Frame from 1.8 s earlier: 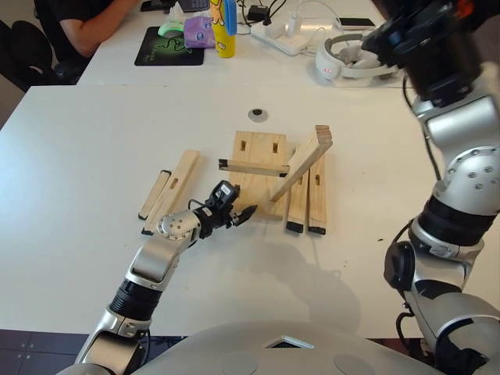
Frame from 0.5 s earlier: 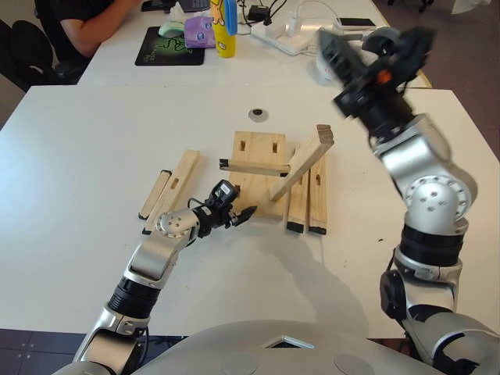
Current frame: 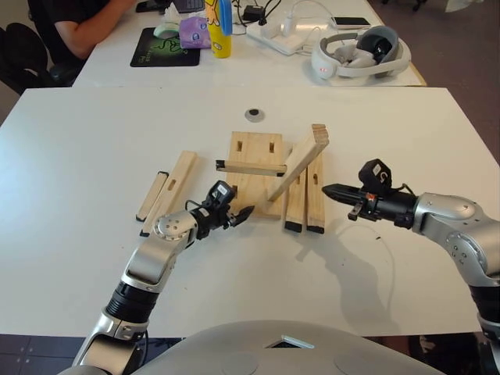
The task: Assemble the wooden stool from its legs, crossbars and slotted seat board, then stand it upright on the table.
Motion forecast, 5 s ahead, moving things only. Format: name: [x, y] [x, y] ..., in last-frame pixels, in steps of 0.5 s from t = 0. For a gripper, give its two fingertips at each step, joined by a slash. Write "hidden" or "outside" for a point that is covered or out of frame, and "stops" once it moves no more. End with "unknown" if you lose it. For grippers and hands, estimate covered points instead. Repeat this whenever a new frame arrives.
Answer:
left gripper: [255, 206]/[237, 188] [255, 207]/[237, 188] [255, 207]/[237, 188] [255, 207]/[237, 189] [252, 210]/[235, 192] [249, 227]/[230, 203] [252, 243]/[229, 213] [257, 239]/[233, 212] [257, 236]/[233, 210] [257, 234]/[232, 208] [259, 232]/[233, 207]
right gripper: [322, 190]/[323, 187] [273, 214]/[273, 212] [267, 220]/[268, 218] [269, 208]/[270, 205] [276, 205]/[277, 202] [295, 202]/[297, 200] [306, 190]/[308, 186] [294, 191]/[297, 188] [288, 194]/[298, 191] [284, 199]/[307, 197] [286, 206]/[310, 201]

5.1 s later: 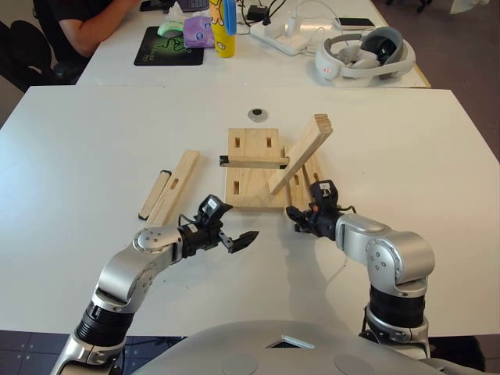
wooden leg with ridged end: [302, 153] [295, 146] stops
short black-tipped wooden crossbar: [255, 162] [249, 159] stops
black-tipped wooden leg: [298, 188] [295, 184] hidden hidden hidden hidden [223, 33] [228, 39] [215, 52] [205, 59] [160, 51]
left gripper: [259, 231]/[234, 206] [256, 234]/[232, 208] [212, 153]/[190, 136] [167, 71]/[149, 64] [161, 40]/[153, 47] [163, 22]/[168, 42] [166, 4]/[183, 38] [175, 8]/[185, 43] [175, 12]/[181, 47] [162, 6]/[167, 45] [138, 15]/[127, 33]
right gripper: [287, 208]/[311, 202] [291, 205]/[311, 200] [325, 112]/[344, 109] [359, 19]/[376, 18] [351, 15]/[361, 19] [333, 33]/[333, 44] [315, 51]/[306, 68] [312, 60]/[301, 78] [291, 96]/[287, 109] [263, 152]/[259, 162] [259, 187]/[258, 190]

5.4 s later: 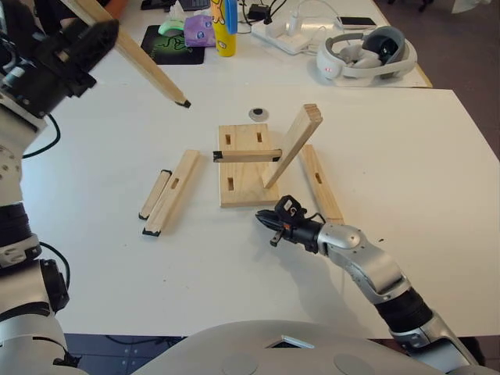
slotted wooden seat board: [246, 164] [248, 159] [250, 155] stops
wooden leg with ridged end: [294, 145] [299, 134] [305, 123] [305, 123] [305, 123] [305, 123] [305, 123] [305, 123] [305, 123] [307, 123] [309, 123]
short black-tipped wooden crossbar: [247, 155] [256, 148] [265, 141] [265, 141] [266, 141] [266, 141] [265, 141] [265, 141] [266, 141] stops
black-tipped wooden leg: [123, 45] [153, 77] [182, 110] [209, 133] [220, 145] [213, 146] [210, 147] [213, 146] [221, 145] [228, 144] [232, 143]
black-tipped wooden leg: [322, 187] [327, 186] [331, 184] stops
left gripper: [119, 22]/[95, 23] [154, 62]/[130, 59] [188, 102]/[164, 95] [217, 128]/[197, 116] [229, 145]/[209, 129] [220, 148]/[200, 134] [215, 151]/[193, 138] [219, 151]/[198, 134] [228, 150]/[209, 131] [237, 149]/[219, 129] [241, 148]/[223, 129]
right gripper: [255, 216]/[257, 213] [266, 195]/[268, 192] [277, 173]/[280, 171] [264, 179]/[266, 176] [262, 181]/[264, 179] [261, 180]/[263, 178] [261, 180]/[263, 178] [260, 181]/[262, 178] [259, 182]/[261, 179] [257, 182]/[260, 180] [254, 173]/[256, 170]

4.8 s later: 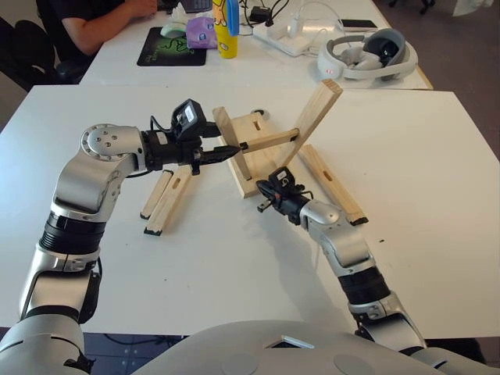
left gripper: [241, 148]/[223, 129] [241, 148]/[223, 129] [241, 148]/[223, 128] [241, 148]/[223, 128] [240, 148]/[222, 128] [239, 148]/[221, 129] [238, 147]/[221, 127] [240, 142]/[223, 122] [243, 139]/[227, 120] [243, 139]/[226, 121] [240, 140]/[223, 123]
right gripper: [255, 183]/[258, 180] [251, 157]/[254, 155] [250, 116]/[254, 114] [251, 81]/[255, 78] [245, 135]/[249, 133] [246, 137]/[250, 134] [266, 166]/[269, 164] [259, 169]/[262, 167] [257, 172]/[260, 170] [289, 172]/[292, 170] [301, 175]/[305, 172]

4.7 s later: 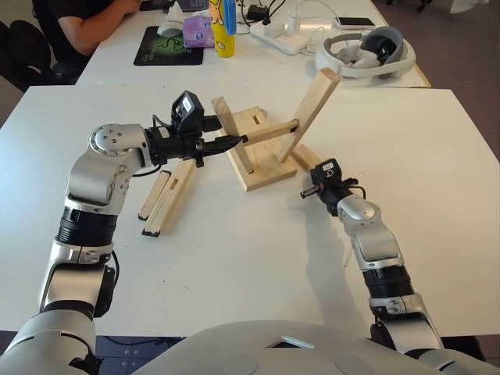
slotted wooden seat board: [255, 148] [254, 151] [249, 154] [242, 158] [236, 163] [231, 164] [230, 163] [238, 162] [243, 161] stops
wooden leg with ridged end: [308, 114] [309, 121] [305, 126] [295, 128] [286, 131] [278, 135] [275, 139] [282, 142] [293, 138] stops
short black-tipped wooden crossbar: [271, 132] [269, 137] [265, 141] [256, 146] [247, 152] [237, 154] [230, 154] [237, 153] [248, 152] stops
black-tipped wooden leg: [233, 135] [230, 138] [225, 139] [216, 148] [207, 157] [196, 158] [186, 153] [192, 148] [206, 149] stops
black-tipped wooden leg: [171, 192] [171, 192] [171, 192] [168, 195] [165, 197] stops
left gripper: [241, 139]/[224, 122] [238, 141]/[222, 123] [235, 143]/[217, 125] [218, 175]/[204, 154] [201, 207]/[190, 184] [202, 217]/[193, 192] [214, 210]/[205, 186] [218, 205]/[208, 182] [212, 205]/[201, 183] [202, 141]/[194, 127] [190, 61]/[186, 56]
right gripper: [310, 172]/[314, 170] [295, 177]/[298, 174] [290, 181]/[293, 179] [286, 183]/[289, 181] [283, 185]/[286, 182] [274, 187]/[276, 184] [265, 189]/[266, 187] [269, 191]/[271, 189] [279, 189]/[281, 187] [269, 184]/[271, 182] [254, 177]/[257, 175]

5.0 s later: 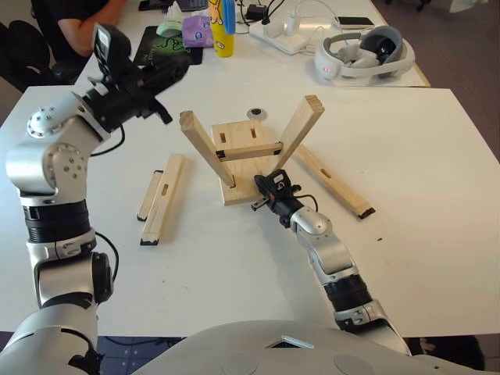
slotted wooden seat board: [244, 161] [241, 161] [242, 162] [242, 161] [239, 164] [241, 162] [245, 159] [248, 155] stops
short black-tipped wooden crossbar: [249, 152] [248, 152] [248, 152] [248, 152] [248, 154] [250, 153] [248, 149] [247, 144] [246, 141] stops
black-tipped wooden leg: [207, 149] [205, 149] [205, 151] [205, 149] [206, 154] [209, 152] [207, 144] [206, 135] [205, 129] stops
left gripper: [190, 61]/[186, 56] [145, 0]/[139, 0] [256, 88]/[253, 84] [219, 24]/[215, 20] [211, 36]/[206, 33] [98, 5]/[92, 4] [116, 44]/[110, 44] [133, 83]/[127, 83] [141, 108]/[135, 108] [136, 111]/[130, 112] [130, 115]/[124, 115]
right gripper: [254, 177]/[257, 175] [250, 177]/[253, 174] [248, 177]/[252, 175] [247, 176]/[250, 173] [245, 178]/[248, 176] [252, 194]/[255, 191] [256, 181]/[259, 179] [259, 169]/[262, 166] [277, 153]/[280, 151] [316, 134]/[320, 133] [355, 114]/[360, 114]

